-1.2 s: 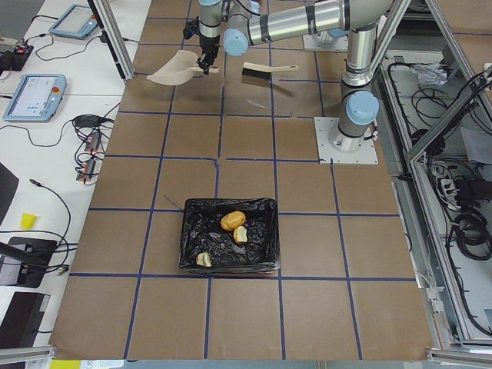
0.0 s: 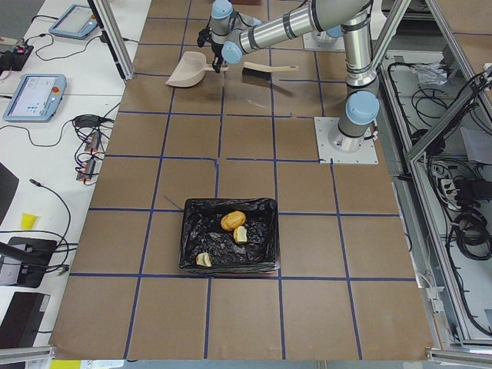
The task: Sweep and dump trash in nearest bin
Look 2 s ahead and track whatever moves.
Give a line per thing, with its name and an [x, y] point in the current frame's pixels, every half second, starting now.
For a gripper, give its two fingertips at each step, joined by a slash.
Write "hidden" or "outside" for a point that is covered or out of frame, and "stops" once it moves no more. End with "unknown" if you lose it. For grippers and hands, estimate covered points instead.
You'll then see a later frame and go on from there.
robot's left gripper: [217, 73]/[219, 69] [219, 74]/[221, 69] [217, 70]/[221, 57] [220, 65]/[223, 51] [222, 61]/[225, 46]

